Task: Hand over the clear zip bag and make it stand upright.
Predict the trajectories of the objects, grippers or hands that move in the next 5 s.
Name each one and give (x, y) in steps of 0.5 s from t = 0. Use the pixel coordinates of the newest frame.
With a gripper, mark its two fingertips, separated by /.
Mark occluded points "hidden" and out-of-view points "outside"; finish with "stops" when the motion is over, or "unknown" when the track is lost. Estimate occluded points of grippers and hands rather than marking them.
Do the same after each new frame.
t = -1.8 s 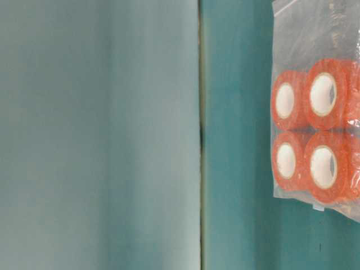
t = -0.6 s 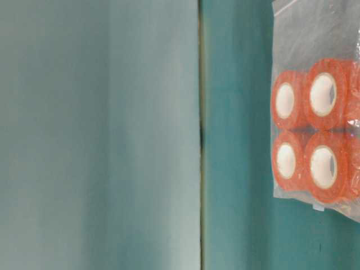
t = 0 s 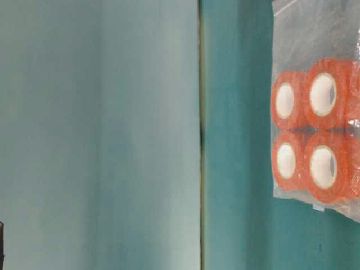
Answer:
clear zip bag with red tape rolls: (319, 108) (319, 108) (319, 108) (318, 108) (319, 108) (319, 109) (318, 110) (308, 109) (292, 106) (267, 104) (241, 101)
left gripper: outside outside outside (285, 33)/(312, 0) (291, 32)/(316, 1) (295, 39)/(319, 10) (305, 36)/(317, 22) (281, 36)/(284, 33) (232, 47)/(234, 44) (203, 63)/(205, 61) (173, 80)/(175, 78)
right gripper: (0, 223)/(0, 224) (3, 224)/(1, 224) (3, 224)/(0, 225) (2, 225)/(0, 226) (2, 225)/(0, 226) (3, 225)/(0, 225) (6, 225)/(1, 225) (10, 230)/(4, 230) (15, 237)/(8, 236) (14, 240)/(7, 239) (12, 242)/(6, 241)

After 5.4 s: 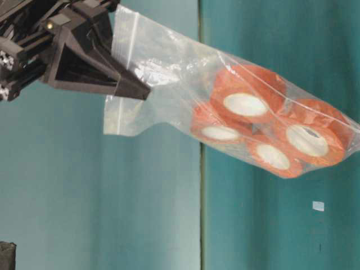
clear zip bag with red tape rolls: (220, 98) (210, 102) (200, 106) (193, 116) (193, 117) (197, 119) stops
left gripper: (148, 94)/(149, 92) (140, 102)/(140, 99) (133, 109)/(131, 107) (124, 122)/(122, 121) (123, 122)/(122, 121) (132, 120)/(130, 119) (136, 119)/(134, 119) stops
right gripper: (11, 244)/(4, 243) (15, 244)/(8, 243) (18, 244)/(12, 242) (20, 243)/(13, 242) (21, 242)/(15, 240) (35, 241)/(29, 239) (37, 254)/(31, 251) (37, 265)/(30, 263) outside (185, 249)/(171, 251) (283, 215)/(253, 208)

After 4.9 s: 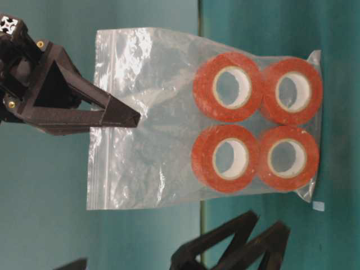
left gripper: (138, 120)/(137, 120) (139, 119)/(137, 119) (141, 118)/(139, 118) (142, 117)/(141, 117) (147, 120)/(145, 120) (148, 118)/(146, 118) (144, 119)/(143, 120) (127, 112)/(134, 125) (91, 92)/(106, 109) (61, 57)/(72, 77) (37, 26)/(48, 47)
right gripper: (285, 225)/(254, 214) (280, 184)/(251, 191) (270, 133)/(243, 159) (279, 131)/(251, 151) (271, 132)/(259, 141) stops

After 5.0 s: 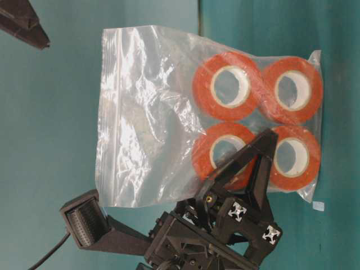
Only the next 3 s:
left gripper: (36, 24)/(47, 45) (28, 4)/(39, 10) (25, 0)/(36, 3) stops

